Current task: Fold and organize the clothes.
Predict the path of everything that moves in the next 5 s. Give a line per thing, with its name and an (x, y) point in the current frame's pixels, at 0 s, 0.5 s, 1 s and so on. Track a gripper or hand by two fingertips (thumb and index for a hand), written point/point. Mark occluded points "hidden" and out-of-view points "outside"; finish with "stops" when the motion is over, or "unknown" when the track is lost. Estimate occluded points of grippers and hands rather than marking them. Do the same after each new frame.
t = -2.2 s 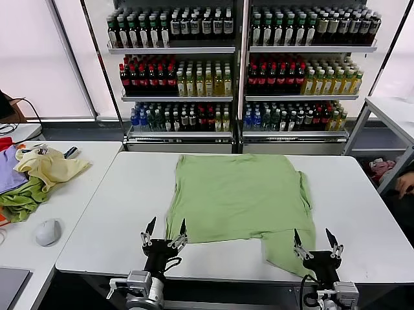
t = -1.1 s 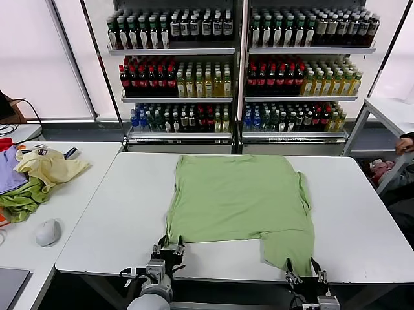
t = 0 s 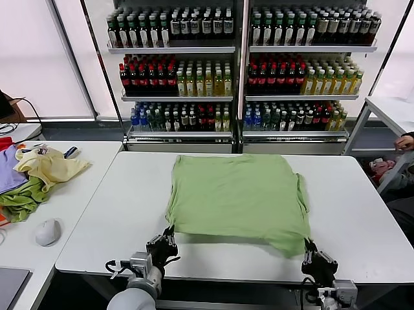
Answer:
light green shirt: (239, 199) (238, 190) (237, 186) (237, 186) (237, 186) (237, 186) (236, 186) (236, 188) (239, 200) (241, 215) (238, 223)
robot's left gripper: (171, 230)/(173, 230) (173, 214)/(174, 214) (175, 201)/(177, 202) (177, 198)/(181, 199) (167, 197)/(183, 201) (163, 204)/(185, 208) (168, 207)/(180, 209) (172, 210)/(174, 210) (174, 219)/(176, 219) (169, 240)/(171, 240) (151, 236)/(166, 238)
robot's right gripper: (312, 233)/(309, 233) (312, 206)/(309, 206) (300, 192)/(298, 192) (289, 187)/(283, 188) (307, 193)/(286, 195) (315, 206)/(292, 206) (303, 211)/(294, 211) (301, 214)/(299, 214) (311, 229)/(309, 229) (317, 246)/(314, 246) (330, 224)/(310, 225)

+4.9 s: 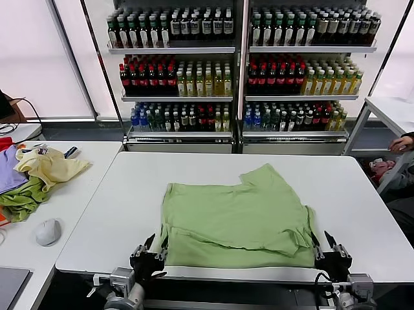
light green shirt: (239, 223) (237, 223) (236, 223) (235, 223) (233, 222) (234, 222) (235, 223) (236, 229) (236, 235) stops
human hand: (397, 151)/(389, 149) (399, 151)/(392, 149) (402, 151)/(395, 149) (402, 151)/(396, 149) (401, 152)/(395, 150) (401, 152)/(395, 151) (401, 152)/(395, 151) (400, 152)/(394, 149) (401, 149)/(394, 147) (407, 143)/(400, 139) (411, 145)/(406, 142)
robot's left gripper: (156, 240)/(167, 242) (145, 215)/(171, 217) (156, 189)/(179, 192) (164, 185)/(185, 187) (170, 191)/(181, 192) (175, 195)/(177, 196) (173, 192)/(175, 192) (172, 202)/(174, 203) (171, 216)/(175, 217) (161, 215)/(178, 218) (156, 230)/(178, 231)
robot's right gripper: (329, 231)/(312, 232) (315, 193)/(289, 194) (293, 169)/(271, 171) (285, 170)/(267, 171) (276, 176)/(269, 176) (273, 175)/(272, 175) (282, 171)/(280, 171) (296, 188)/(294, 188) (301, 208)/(297, 207) (311, 212)/(291, 212) (315, 212)/(289, 212)

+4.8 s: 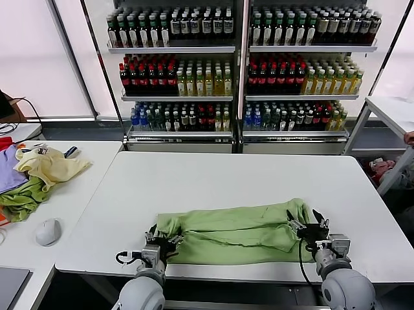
light green shirt: (236, 235) (232, 234) (214, 231) (196, 228) (184, 225) (193, 226) (196, 226) (196, 226) (185, 224) (165, 220) (145, 216)
robot's left gripper: (155, 224)/(179, 227) (159, 234)/(172, 234) (135, 226)/(137, 226) (101, 194)/(104, 194) (163, 194)/(165, 193) (201, 199)/(207, 198) (198, 200)/(217, 198) (156, 209)/(180, 208) (151, 219)/(170, 219) (161, 223)/(165, 223) (148, 215)/(150, 215)
robot's right gripper: (315, 212)/(289, 212) (313, 211)/(288, 211) (312, 207)/(286, 207) (311, 207)/(285, 207) (311, 208)/(285, 208) (310, 208)/(284, 208) (309, 207)/(284, 208) (308, 207)/(283, 208) (309, 207)/(283, 207) (308, 206)/(283, 206) (309, 203)/(284, 204)

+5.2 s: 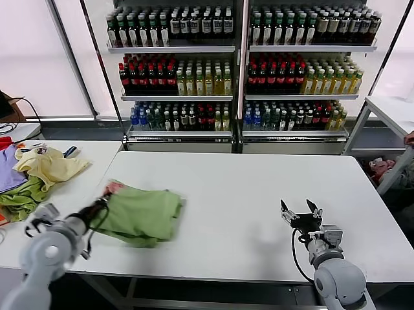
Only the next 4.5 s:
light green shirt: (137, 214) (111, 203) (166, 208) (191, 217) (191, 217) (200, 214) (214, 208) (235, 202) (254, 197) (254, 197)
robot's left gripper: (125, 204)/(126, 203) (99, 175)/(100, 174) (178, 193)/(180, 193) (216, 196)/(227, 195) (176, 189)/(200, 187) (133, 200)/(160, 197) (127, 203)/(153, 200) (130, 204)/(157, 202) (141, 201)/(167, 200) (147, 197)/(174, 197)
robot's right gripper: (309, 202)/(283, 203) (308, 202)/(282, 202) (313, 203)/(286, 203) (312, 199)/(285, 200) (276, 201)/(251, 203) (236, 205)/(214, 208) (226, 205)/(217, 206) (257, 189)/(255, 190) (294, 177)/(280, 179) (315, 182)/(289, 185)

